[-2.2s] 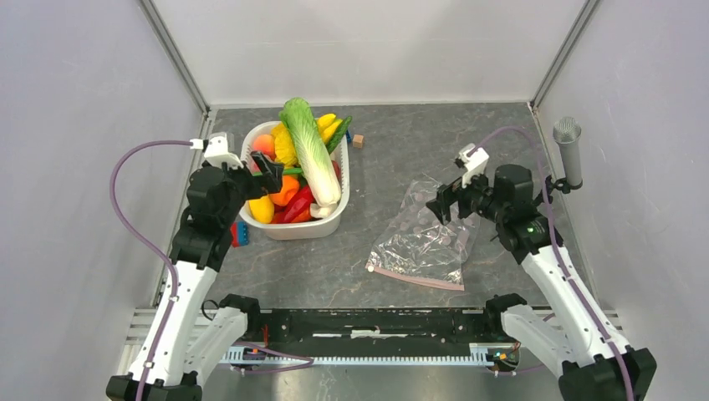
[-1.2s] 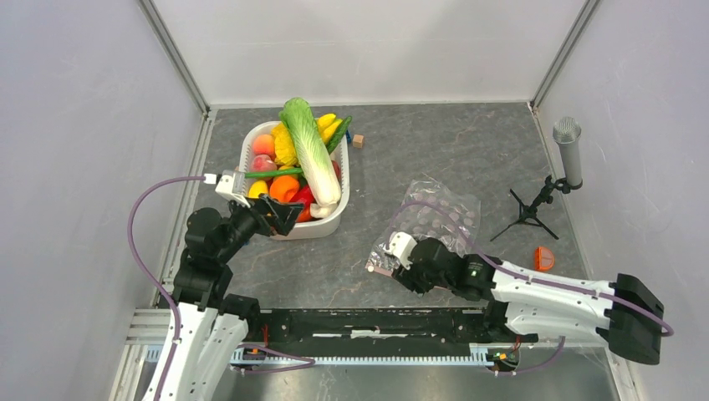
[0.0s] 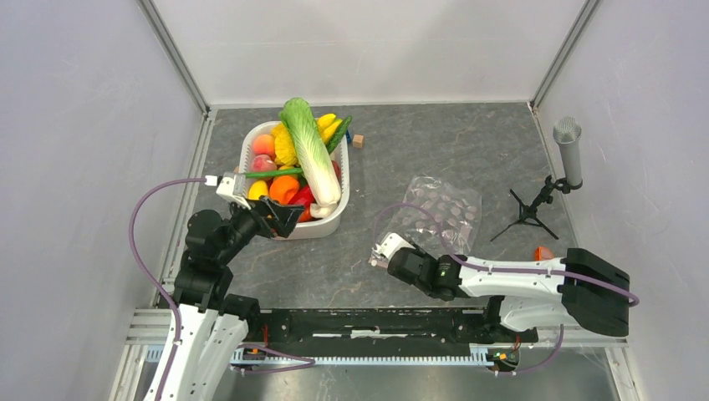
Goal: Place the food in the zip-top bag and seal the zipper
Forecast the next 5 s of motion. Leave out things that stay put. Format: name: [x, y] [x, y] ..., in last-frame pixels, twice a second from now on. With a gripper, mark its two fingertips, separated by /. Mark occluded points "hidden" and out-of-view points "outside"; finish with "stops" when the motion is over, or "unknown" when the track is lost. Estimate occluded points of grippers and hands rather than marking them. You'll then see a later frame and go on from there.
clear zip-top bag: [430, 229] [433, 219] [434, 216] [436, 208] [438, 202] [438, 194] [438, 181] [437, 174] [437, 173] [429, 175] [418, 189]
robot's right gripper: [415, 272]/[423, 261] [407, 252]/[414, 246] [423, 263]/[447, 247] [436, 253]/[450, 246] [437, 244]/[451, 237] [439, 237]/[452, 228] [439, 219]/[446, 213] [440, 208]/[440, 208] [418, 182]/[445, 170] [432, 182]/[452, 180] [430, 212]/[430, 212]

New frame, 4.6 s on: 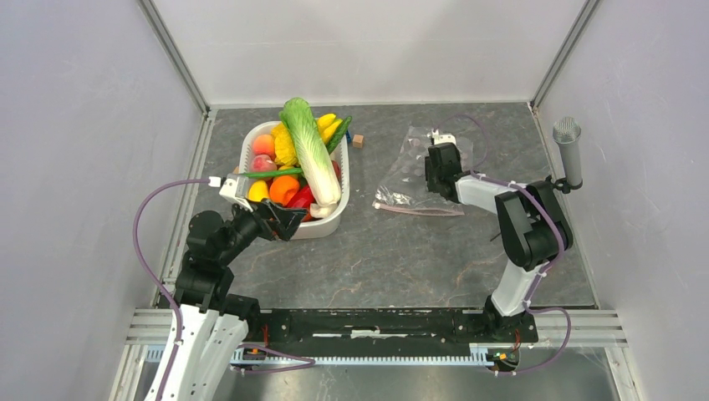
clear zip-top bag: [427, 175] [416, 192] [405, 210] [402, 214] [403, 209] [439, 205] [430, 205] [425, 205] [429, 210] stops
robot's left gripper: [283, 204]/[305, 208] [283, 204]/[306, 208] [284, 204]/[306, 208] [283, 204]/[306, 208] [283, 204]/[306, 208] [299, 209]/[317, 215] [350, 219]/[372, 227] [369, 206]/[387, 210] [372, 206]/[389, 210] [369, 214]/[388, 218] [370, 215]/[388, 218]
robot's right gripper: [433, 183]/[444, 182] [421, 220]/[421, 220] [390, 242]/[406, 228] [383, 260]/[391, 244] [392, 241]/[392, 241] [414, 218]/[414, 218] [394, 217]/[394, 217] [390, 214]/[390, 214] [395, 224]/[395, 224] [396, 232]/[396, 232] [396, 226]/[396, 226]

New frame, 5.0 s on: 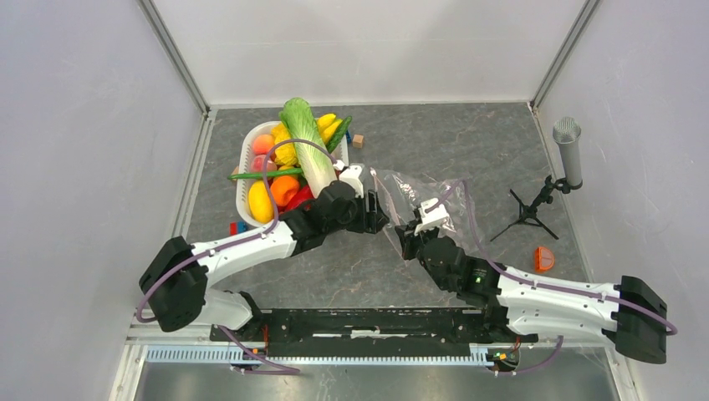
clear zip-top bag: [428, 213] [423, 210] [418, 207] [411, 209] [408, 210] [406, 210] [408, 205] [419, 200] [426, 197] stops
robot's left gripper: [370, 215]/[388, 218] [380, 216]/[380, 216] [370, 203]/[370, 203] [371, 207]/[371, 207] [371, 207]/[371, 207] [371, 208]/[371, 208] [351, 201]/[351, 201] [368, 200]/[377, 202] [352, 185]/[374, 193] [286, 131]/[313, 125] [292, 137]/[316, 129]
robot's right gripper: [397, 226]/[397, 226] [405, 224]/[405, 224] [399, 202]/[399, 202] [379, 206]/[393, 201] [371, 206]/[382, 203] [381, 203]/[382, 203] [418, 188]/[418, 188] [416, 191]/[416, 191] [411, 180]/[411, 180] [405, 185]/[405, 185] [403, 190]/[403, 190]

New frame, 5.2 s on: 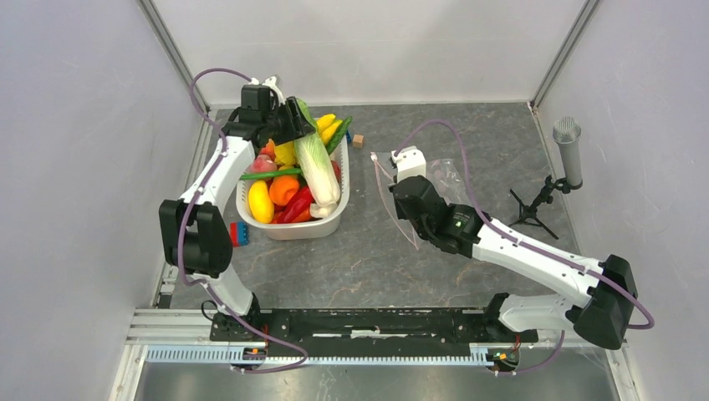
clear zip-top bag: [423, 197] [419, 199] [410, 197] [404, 194] [404, 194] [405, 198] [405, 202] [406, 204] [403, 207] [403, 218] [406, 225]
green napa cabbage: [310, 151] [301, 143] [319, 151] [329, 153] [329, 153] [327, 155] [326, 155] [329, 156] [334, 163] [337, 176] [343, 187]
robot's left gripper: [299, 135]/[313, 130] [284, 123]/[300, 121] [304, 125]/[316, 129] [314, 130]/[324, 135] [311, 130]/[322, 133] [306, 134]/[320, 134] [305, 132]/[321, 130] [308, 138]/[325, 134] [318, 151]/[334, 147] [318, 160]/[333, 154] [328, 170]/[343, 166]
robot's right gripper: [402, 191]/[402, 191] [398, 194]/[398, 194] [388, 191]/[388, 191] [379, 188]/[379, 188] [380, 185]/[380, 185] [376, 189]/[376, 189] [372, 191]/[372, 191] [376, 186]/[376, 186] stops

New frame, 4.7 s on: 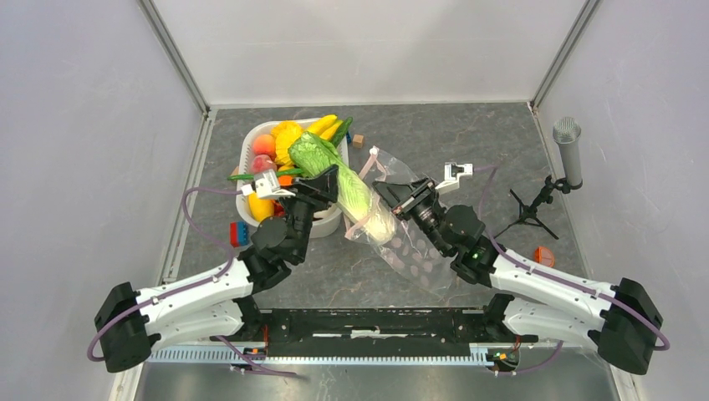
clear zip-top bag: [407, 225] [405, 226] [403, 227] [400, 227] [400, 235] [404, 244] [407, 237] [417, 235] [429, 239] [431, 241] [434, 243]
green napa cabbage: [342, 187] [344, 187] [346, 187] [345, 190] [350, 196] [359, 204] [365, 197] [375, 197] [387, 212] [386, 219] [378, 239]
robot's left gripper: [320, 170]/[334, 164] [324, 169]/[339, 164] [326, 167]/[342, 163] [327, 169]/[344, 167] [327, 175]/[341, 171] [339, 188]/[351, 184] [340, 176]/[365, 183] [333, 187]/[356, 203] [333, 205]/[355, 217] [315, 197]/[336, 210] [295, 180]/[326, 188]
robot's right gripper: [374, 181]/[374, 181] [373, 181]/[373, 181] [364, 187]/[364, 187] [360, 191]/[360, 191] [362, 196]/[362, 196] [365, 190]/[365, 190] [375, 180]/[375, 180] [392, 182]/[392, 182] [389, 186]/[389, 186] [387, 197]/[387, 197] [385, 214]/[385, 214]

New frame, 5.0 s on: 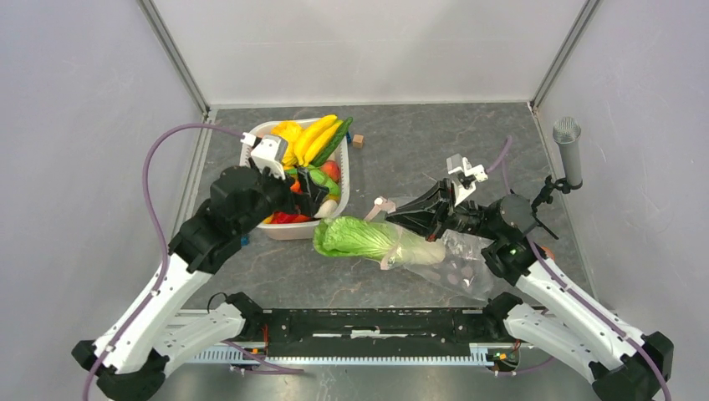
clear zip-top bag: [434, 244] [440, 225] [441, 237] [435, 223] [429, 214] [423, 211] [416, 210] [418, 192] [425, 220] [428, 230] [430, 227]
green napa cabbage: [377, 241] [387, 232] [387, 236] [386, 232] [389, 227] [396, 219] [400, 214] [405, 201] [411, 230] [416, 241] [421, 241]
robot's left gripper: [296, 179]/[326, 187] [344, 206]/[356, 220] [353, 201]/[363, 216] [347, 220]/[357, 235] [353, 237]/[355, 240] [357, 224]/[357, 224] [362, 222]/[362, 222] [365, 206]/[365, 206] [371, 230]/[371, 230] [382, 248]/[382, 248] [393, 240]/[393, 240]
robot's right gripper: [386, 213]/[386, 213] [388, 212]/[388, 212] [388, 213]/[388, 213] [387, 202]/[387, 202] [386, 204]/[386, 204] [380, 203]/[380, 203] [369, 211]/[369, 211] [370, 210]/[370, 210] [370, 207]/[370, 207] [369, 206]/[369, 206] [383, 205]/[383, 205]

